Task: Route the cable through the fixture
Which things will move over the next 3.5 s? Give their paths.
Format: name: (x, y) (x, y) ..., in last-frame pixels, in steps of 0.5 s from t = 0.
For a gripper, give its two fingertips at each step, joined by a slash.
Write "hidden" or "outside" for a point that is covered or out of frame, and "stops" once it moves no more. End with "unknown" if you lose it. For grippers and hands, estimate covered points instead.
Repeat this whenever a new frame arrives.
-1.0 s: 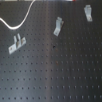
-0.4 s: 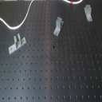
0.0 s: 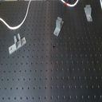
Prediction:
white cable: (62, 1) (61, 2) (60, 3) (60, 2) (60, 2) (60, 2) stops
robot gripper: outside outside outside outside outside (74, 4)/(75, 2) (74, 7)/(75, 6) (74, 10)/(74, 9)

